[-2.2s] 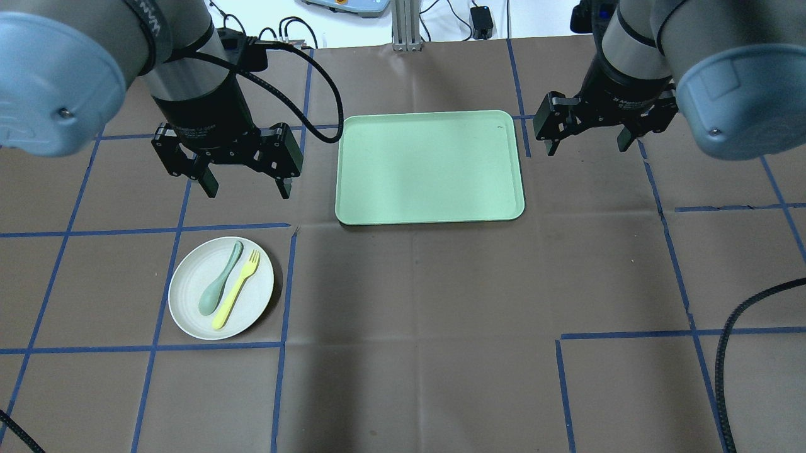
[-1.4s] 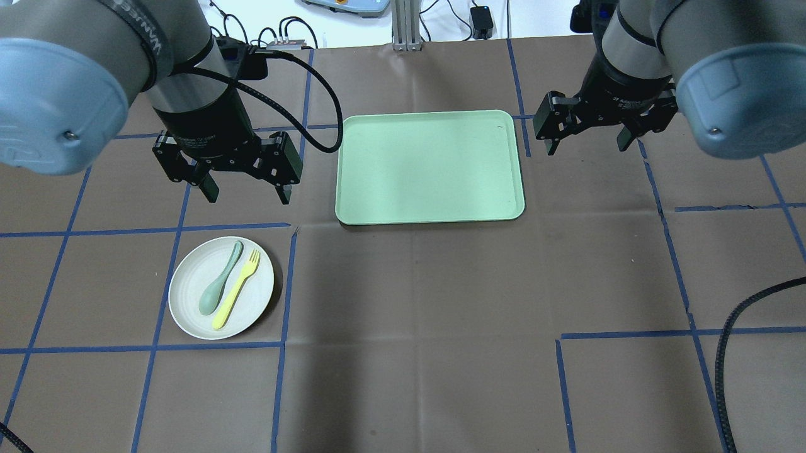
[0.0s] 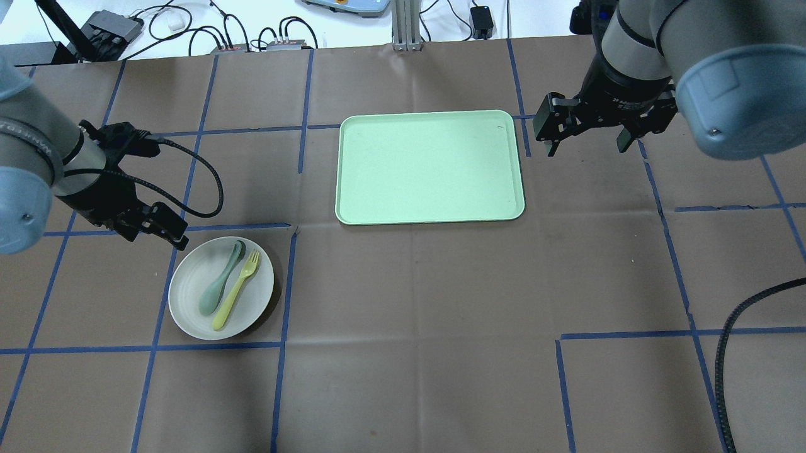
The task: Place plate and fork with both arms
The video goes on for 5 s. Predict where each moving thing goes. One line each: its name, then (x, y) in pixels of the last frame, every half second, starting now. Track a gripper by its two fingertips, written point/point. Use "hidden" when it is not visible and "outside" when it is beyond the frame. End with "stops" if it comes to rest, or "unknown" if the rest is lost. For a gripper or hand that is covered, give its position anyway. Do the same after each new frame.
white round plate: (222, 288) (222, 288) (222, 288) (222, 288) (223, 286) (243, 265) (263, 243) (284, 221) (340, 181) (387, 154) (409, 154)
yellow plastic fork: (237, 289) (237, 289) (237, 289) (237, 289) (238, 288) (259, 266) (279, 244) (299, 222) (353, 183) (398, 157) (419, 156)
pale green spoon: (220, 279) (220, 279) (220, 279) (220, 279) (222, 278) (241, 258) (260, 238) (279, 217) (334, 178) (379, 152) (401, 151)
robot's left gripper: (137, 237)/(183, 244) (130, 263)/(171, 265) (144, 277)/(180, 276) (153, 282)/(186, 280) (168, 286)/(186, 285) (177, 286)/(179, 286) (189, 271)/(191, 271) (235, 230)/(236, 229) (287, 183)/(289, 183) (345, 157)/(346, 156) (361, 159)/(362, 158)

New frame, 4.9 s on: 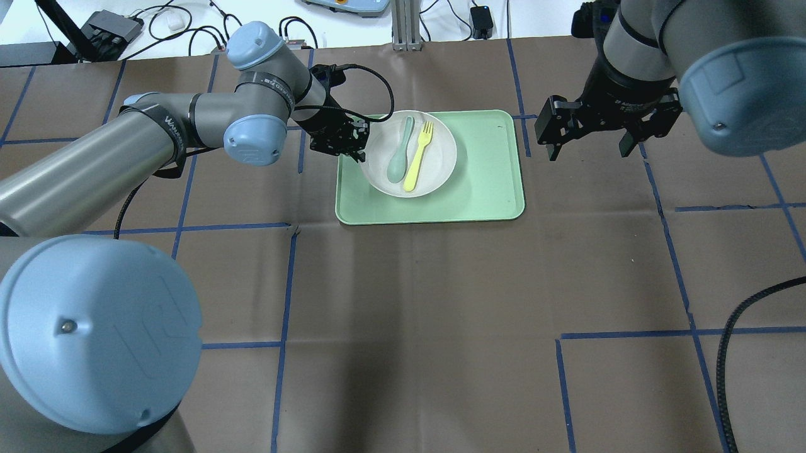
robot's left gripper: (360, 158)/(361, 157) (366, 156)/(367, 156) (377, 155)/(383, 154) (352, 142)/(386, 133) (279, 144)/(330, 136) (187, 188)/(258, 184) (179, 214)/(251, 215) (179, 222)/(248, 222) (171, 221)/(239, 220) stops
robot's right gripper: (554, 154)/(619, 152) (554, 155)/(619, 152) (554, 155)/(619, 152) (554, 155)/(619, 152) (558, 150)/(624, 147) (551, 147)/(616, 144) (503, 112)/(564, 108) (432, 96)/(485, 93) (417, 119)/(464, 116) (422, 129)/(463, 127) (424, 137)/(457, 136)

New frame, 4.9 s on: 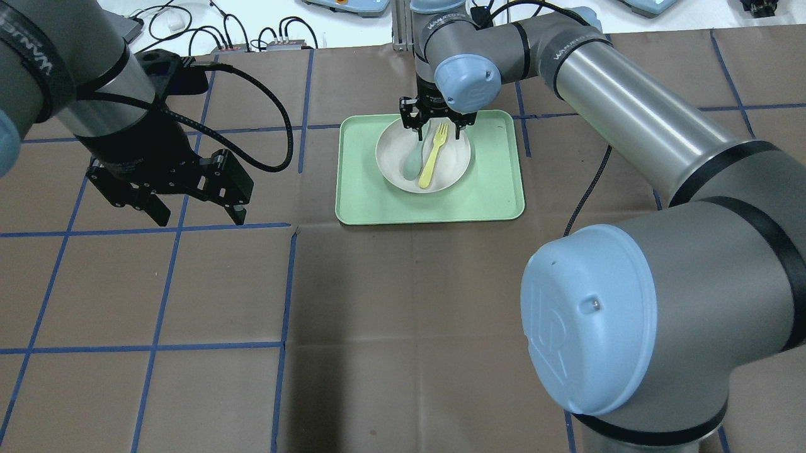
yellow plastic fork: (433, 155) (433, 155) (433, 155) (433, 155) (433, 155) (434, 155) (435, 155) (436, 148) (441, 132) (464, 124) (491, 139)
robot's right gripper: (423, 135)/(458, 134) (430, 142)/(451, 142) (430, 144)/(450, 145) (429, 148)/(448, 149) (429, 151)/(448, 152) (430, 153)/(446, 153) (435, 152)/(442, 152) (435, 145)/(442, 145) (437, 129)/(444, 129) (461, 120)/(468, 120) (501, 133)/(508, 133)

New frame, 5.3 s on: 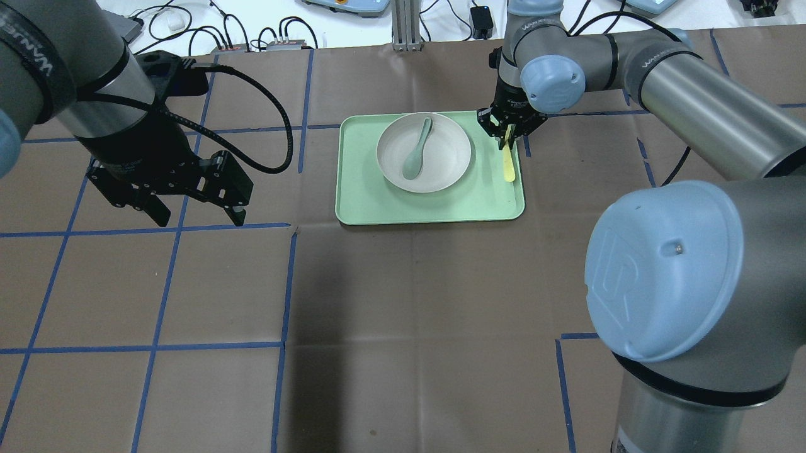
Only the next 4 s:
robot's right gripper: (503, 145)/(510, 145) (499, 151)/(506, 151) (493, 142)/(515, 142) (497, 118)/(543, 116) (554, 107)/(612, 103) (559, 124)/(626, 121) (545, 143)/(611, 140) (548, 147)/(613, 145) (553, 144)/(619, 141)

